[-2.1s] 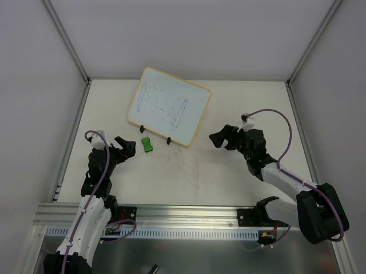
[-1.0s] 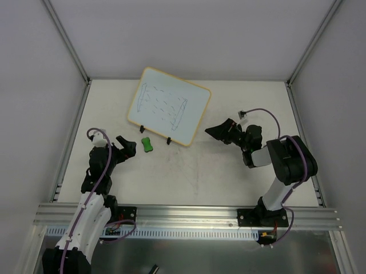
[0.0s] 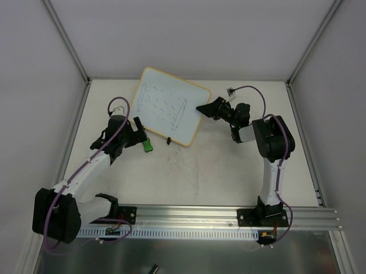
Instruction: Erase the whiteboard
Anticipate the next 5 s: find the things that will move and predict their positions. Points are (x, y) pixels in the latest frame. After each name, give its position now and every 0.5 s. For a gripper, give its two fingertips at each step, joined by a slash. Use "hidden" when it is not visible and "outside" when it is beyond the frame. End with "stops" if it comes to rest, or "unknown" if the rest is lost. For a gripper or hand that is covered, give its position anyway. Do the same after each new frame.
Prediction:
green eraser: (147, 144) (147, 144) (147, 144) (147, 144) (147, 144) (147, 144) (147, 144) (147, 144) (144, 137) (132, 109) (140, 87)
left gripper: (136, 118)/(146, 138) (146, 121)/(153, 142) (149, 121)/(156, 142) (151, 120)/(157, 140) (152, 121)/(157, 141) (152, 124)/(158, 143) (143, 145)/(154, 142) (143, 145)/(152, 142) (140, 138)/(149, 135) (127, 111)/(135, 107) (135, 88)/(141, 85)
right gripper: (196, 108)/(205, 114) (198, 102)/(205, 107) (198, 99)/(204, 104) (198, 100)/(202, 103) (196, 100)/(200, 102) stops

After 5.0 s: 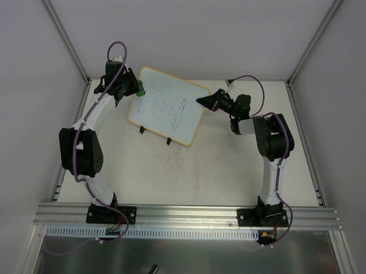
green eraser: (139, 88) (147, 76) (153, 77) (152, 78) (141, 84) (136, 87) (144, 86) (165, 83) (178, 84) (175, 85) (147, 92)
left gripper: (134, 89)/(141, 86) (143, 77)/(149, 75) (149, 77)/(155, 76) (148, 79)/(154, 78) (137, 85)/(144, 83) (133, 88)/(138, 86) (141, 87)/(147, 84) (161, 83)/(168, 83) (175, 83)/(181, 84) (171, 85)/(178, 86) (143, 93)/(150, 91)

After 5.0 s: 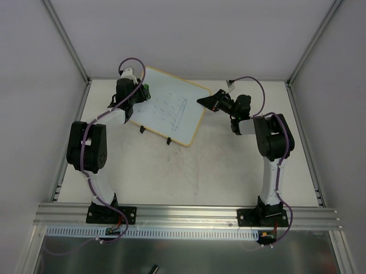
green eraser: (146, 92) (137, 99) (136, 99) (152, 91) (172, 90) (183, 92) (170, 95) (157, 98) (144, 105) (137, 112) (138, 112)
left gripper: (142, 93)/(148, 91) (133, 100)/(139, 98) (133, 101)/(138, 98) (148, 92)/(154, 91) (168, 90)/(174, 90) (179, 91)/(185, 92) (166, 95)/(172, 95) (153, 99)/(159, 97) (141, 108)/(146, 104) (133, 115)/(138, 110) (135, 115)/(140, 110)

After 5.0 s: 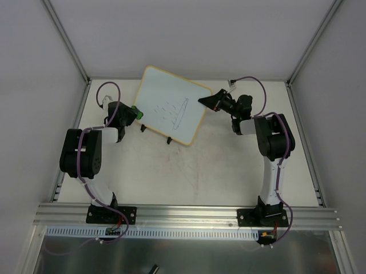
green eraser: (137, 112) (156, 106) (172, 103) (188, 100) (189, 100) (173, 103) (159, 111) (155, 115) (160, 114) (179, 113) (195, 112)
left gripper: (133, 115)/(138, 110) (152, 108)/(158, 104) (168, 104)/(174, 102) (184, 100)/(190, 100) (185, 100)/(191, 100) (169, 105)/(176, 103) (155, 113)/(161, 110) (151, 117)/(157, 113) (156, 115)/(163, 113) (175, 113)/(183, 113) (191, 111)/(197, 113)

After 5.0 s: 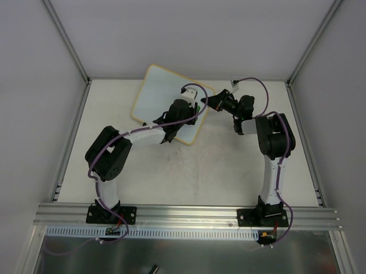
green eraser: (195, 112) (193, 114) (181, 117) (170, 121) (168, 122) (173, 121) (178, 121) (170, 123) (137, 146) (138, 160) (139, 161)
left gripper: (191, 111)/(197, 113) (189, 113)/(196, 115) (178, 118)/(184, 117) (166, 123)/(172, 120) (164, 123)/(170, 120) (168, 122)/(176, 120) (173, 122)/(181, 120) (164, 124)/(173, 123) (133, 147)/(140, 144) (134, 162)/(141, 158) (135, 163)/(143, 158)

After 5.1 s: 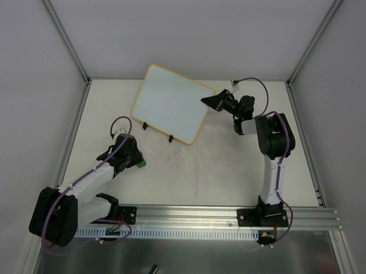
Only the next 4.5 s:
left gripper: (136, 162)/(143, 158) (134, 163)/(144, 158) (134, 163)/(144, 158) (134, 163)/(145, 158) (135, 153)/(146, 157) (137, 136)/(149, 155) (136, 131)/(149, 148) (134, 132)/(148, 146) (131, 136)/(144, 147) (127, 139)/(142, 148)
right gripper: (201, 100)/(204, 102) (201, 100)/(204, 102) (200, 100)/(204, 103) (199, 100)/(205, 104) (200, 102)/(206, 107) (203, 106)/(210, 111) (215, 114)/(225, 123) (222, 128)/(233, 141) (226, 140)/(235, 154) (229, 148)/(236, 162)

